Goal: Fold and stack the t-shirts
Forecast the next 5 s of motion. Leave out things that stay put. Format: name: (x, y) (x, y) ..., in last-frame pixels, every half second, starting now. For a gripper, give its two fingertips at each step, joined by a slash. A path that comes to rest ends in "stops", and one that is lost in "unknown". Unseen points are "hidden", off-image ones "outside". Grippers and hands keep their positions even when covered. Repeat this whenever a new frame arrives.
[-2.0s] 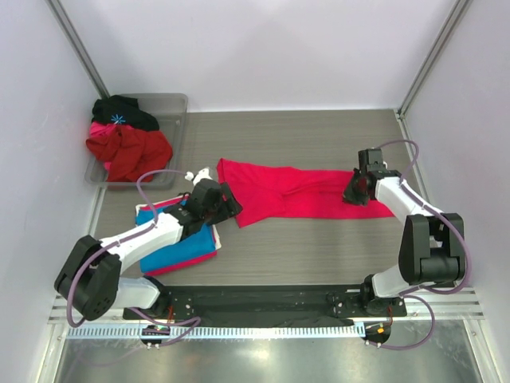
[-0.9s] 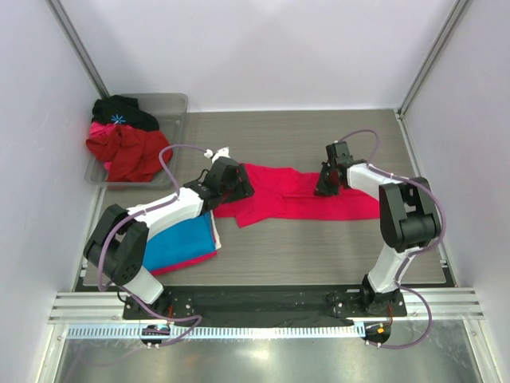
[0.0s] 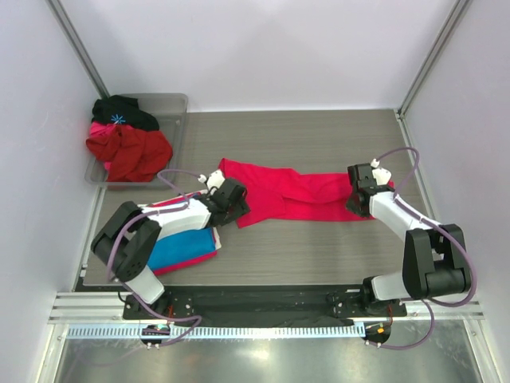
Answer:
bright red t-shirt: (291, 193) (301, 184) (286, 206) (285, 206) (285, 206) (285, 206) (284, 193) stops
robot's left gripper: (232, 215)/(245, 208) (240, 185)/(248, 178) (252, 142)/(260, 137) (243, 142)/(254, 132) (238, 164)/(247, 157) (251, 161)/(259, 155) (258, 145)/(267, 137) (219, 172)/(241, 163) (219, 209)/(245, 206) (218, 223)/(244, 221) (236, 238)/(260, 237)
robot's right gripper: (355, 211)/(357, 212) (342, 212)/(342, 212) (267, 228)/(272, 228) (301, 171)/(314, 177) (305, 150)/(314, 156) (299, 145)/(302, 147) (301, 127)/(308, 134) (310, 151)/(318, 156) (294, 212)/(309, 213) (279, 250)/(292, 249) (279, 239)/(290, 239)

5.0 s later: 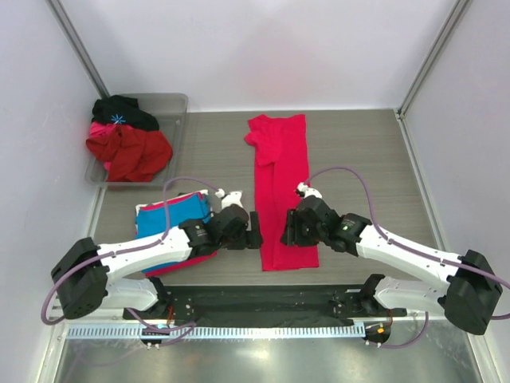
bright red t-shirt: (284, 193) (284, 193) (284, 193) (283, 194) (280, 196) (280, 196) (280, 194) (280, 176) (280, 166) stops
robot's left gripper: (238, 240)/(262, 239) (256, 255)/(268, 255) (264, 256)/(268, 255) (265, 257)/(265, 257) (255, 260)/(263, 259) (257, 269)/(262, 268) (257, 265)/(257, 265) (255, 218)/(255, 218) (258, 173)/(258, 173) (240, 164)/(258, 154) (241, 191)/(255, 184)
robot's right gripper: (282, 240)/(293, 240) (310, 248)/(320, 248) (312, 251)/(319, 252) (316, 255)/(316, 255) (312, 259)/(319, 260) (306, 262)/(310, 263) (309, 259)/(309, 259) (307, 214)/(307, 214) (308, 173)/(309, 173) (298, 155)/(318, 160) (306, 184)/(318, 188)

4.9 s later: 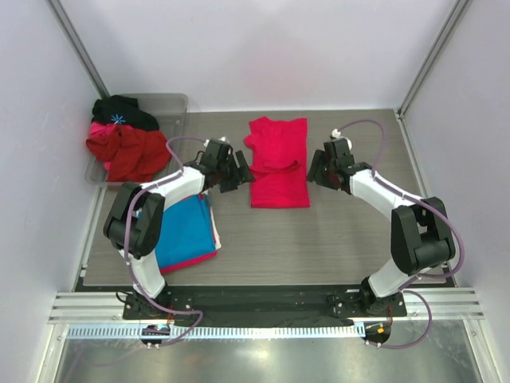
bright red t-shirt: (279, 163) (279, 163) (279, 163) (279, 163) (279, 163) (279, 163) (280, 167) (280, 177) stops
robot's left gripper: (239, 187)/(255, 180) (248, 194)/(258, 190) (254, 196)/(258, 194) (257, 197)/(258, 197) (256, 197)/(257, 197) (256, 197)/(256, 197) (253, 196)/(253, 196) (244, 217)/(254, 214) (241, 218)/(250, 216) (243, 219)/(251, 217) (249, 218)/(249, 218)
robot's right gripper: (308, 178)/(321, 182) (302, 197)/(309, 199) (302, 196)/(307, 197) (303, 193)/(307, 194) (301, 190)/(306, 191) (305, 194)/(305, 194) (309, 196)/(309, 196) (303, 216)/(312, 218) (293, 223)/(302, 225) (296, 222)/(304, 224) (298, 223)/(298, 223)

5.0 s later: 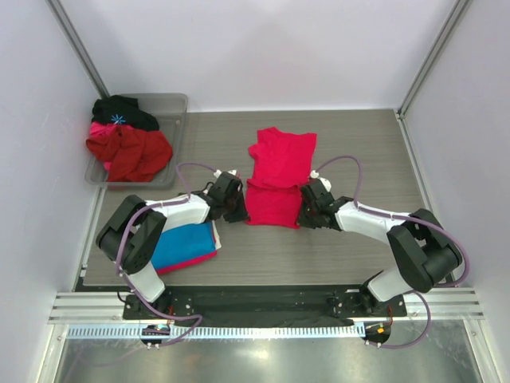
bright red t-shirt: (280, 178) (281, 165) (277, 186) (279, 192) (277, 179) (277, 172) (277, 172) (277, 172) (277, 171) (277, 170) (272, 176)
robot's left gripper: (249, 218)/(249, 218) (255, 195)/(255, 195) (251, 225)/(251, 225) (254, 224)/(254, 224) (249, 173)/(249, 173) (239, 149)/(255, 141) (235, 164)/(254, 154) (239, 161)/(257, 153) (244, 159)/(259, 152) (258, 157)/(261, 156) (250, 167)/(251, 167)
robot's right gripper: (298, 223)/(298, 223) (303, 189)/(303, 189) (313, 216)/(313, 216) (316, 218)/(316, 218) (306, 168)/(306, 168) (296, 139)/(309, 143) (297, 146)/(315, 152) (297, 155)/(313, 160) (297, 153)/(307, 157) (299, 154)/(300, 154) (294, 153)/(294, 153)

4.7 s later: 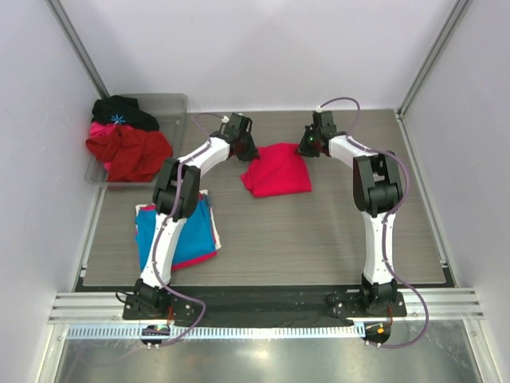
bright red t-shirt: (277, 170) (267, 181) (231, 210) (189, 236) (175, 242) (175, 240) (171, 236) stops
robot's left gripper: (259, 157)/(259, 157) (247, 172)/(248, 172) (213, 198)/(213, 197) (167, 227)/(168, 227) (146, 226)/(146, 225) (144, 221)/(144, 221) (139, 215)/(140, 215) (140, 210)/(140, 209) (126, 218)/(148, 198) (138, 196)/(160, 177) (211, 193)/(237, 185)
robot's right gripper: (296, 153)/(296, 153) (289, 150)/(289, 150) (258, 181)/(258, 181) (219, 214)/(219, 214) (200, 217)/(200, 217) (195, 218)/(195, 218) (193, 211)/(193, 211) (193, 203)/(193, 203) (189, 203)/(203, 199) (228, 193)/(239, 190) (305, 190)/(326, 194)

